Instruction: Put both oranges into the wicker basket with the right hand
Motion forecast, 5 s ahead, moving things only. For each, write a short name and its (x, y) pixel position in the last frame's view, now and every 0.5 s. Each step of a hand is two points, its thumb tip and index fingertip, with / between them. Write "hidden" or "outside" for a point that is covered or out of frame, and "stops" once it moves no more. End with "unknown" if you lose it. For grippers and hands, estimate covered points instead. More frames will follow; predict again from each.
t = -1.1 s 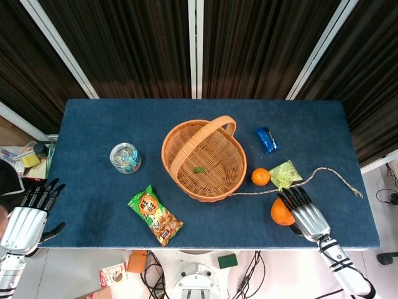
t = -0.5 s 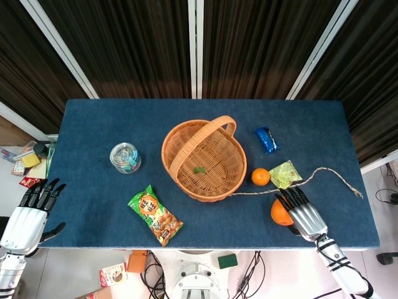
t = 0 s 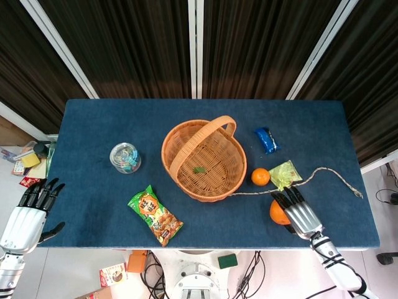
large orange: (283, 211) (283, 208) (255, 190) (223, 174) (201, 163) (191, 161) (194, 161) stops
small orange: (261, 177) (261, 177) hidden (261, 177) (261, 177) (261, 177) (261, 177) (261, 177) (261, 177) (262, 178) (266, 170)
left robot hand: (64, 222)/(65, 184) (64, 223)/(64, 184) (62, 222)/(61, 183) (60, 221)/(58, 181) (59, 221)/(57, 181) (62, 221)/(61, 182) (66, 221)/(66, 183) stops
right robot hand: (283, 222)/(272, 193) (284, 220)/(274, 193) (258, 202)/(244, 176) (226, 185)/(213, 160) (210, 175)/(198, 148) (233, 175)/(220, 144) (273, 184)/(263, 150) (269, 187)/(263, 158) (259, 187)/(254, 165) (260, 186)/(255, 168) (263, 180)/(258, 159)

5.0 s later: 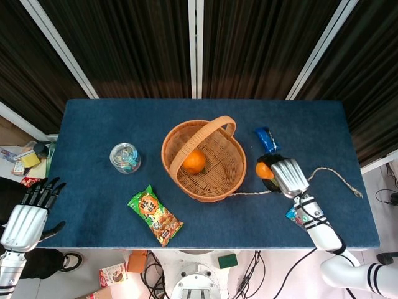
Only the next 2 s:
small orange: (266, 170) (232, 171) (216, 172) (215, 161) (219, 162)
right robot hand: (263, 180)/(258, 159) (231, 181)/(223, 161) (218, 182)/(205, 157) (242, 183)/(231, 150) (311, 198)/(309, 162)

